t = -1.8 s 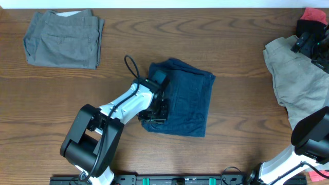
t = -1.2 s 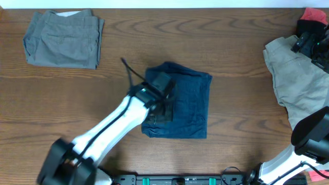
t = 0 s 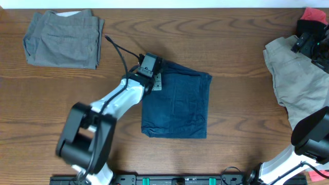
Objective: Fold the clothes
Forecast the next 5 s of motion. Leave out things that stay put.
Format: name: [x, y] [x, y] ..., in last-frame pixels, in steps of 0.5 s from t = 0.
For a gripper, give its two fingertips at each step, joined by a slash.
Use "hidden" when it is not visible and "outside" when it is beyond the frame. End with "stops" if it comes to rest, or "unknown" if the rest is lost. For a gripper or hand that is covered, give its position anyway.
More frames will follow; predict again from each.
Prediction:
navy blue shorts: [176, 101] [176, 101] [176, 101] [171, 97] [158, 87] [131, 57] [105, 37] [91, 31] [86, 31] [83, 31] [80, 31]
robot's left gripper: [147, 80]/[154, 79] [119, 88]/[144, 86] [131, 103]/[151, 99] [149, 108]/[158, 107] [141, 95]/[141, 95] [106, 47]/[106, 47] [77, 27]/[78, 27] [70, 27]/[71, 27] [67, 26]/[67, 26] [66, 25]/[67, 25] [63, 22]/[63, 22]

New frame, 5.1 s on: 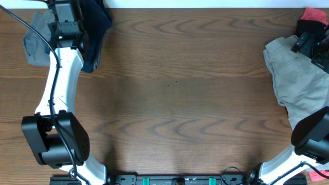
navy blue shorts: [79, 31] [73, 36] [68, 39] stops
robot's left gripper: [62, 23]/[62, 23] [50, 32]/[51, 31] [37, 38]/[51, 31] [45, 44]/[73, 34] [85, 78]/[114, 69] [113, 105]/[140, 104] [114, 106]/[141, 105] [104, 110]/[129, 104] [91, 104]/[116, 101] [91, 103]/[117, 102] [85, 105]/[112, 103]

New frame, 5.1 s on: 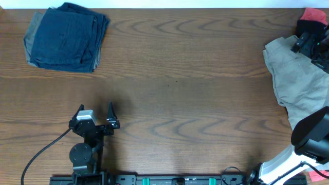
robot's right gripper: [297, 49]/[322, 64] [297, 49]/[322, 64] [297, 49]/[322, 64] [300, 45]/[326, 61] [292, 29]/outside [288, 71]/[325, 80] [247, 94]/[276, 92] [241, 100]/[267, 99] [241, 102]/[267, 104] [241, 102]/[268, 103] [242, 103]/[270, 103]

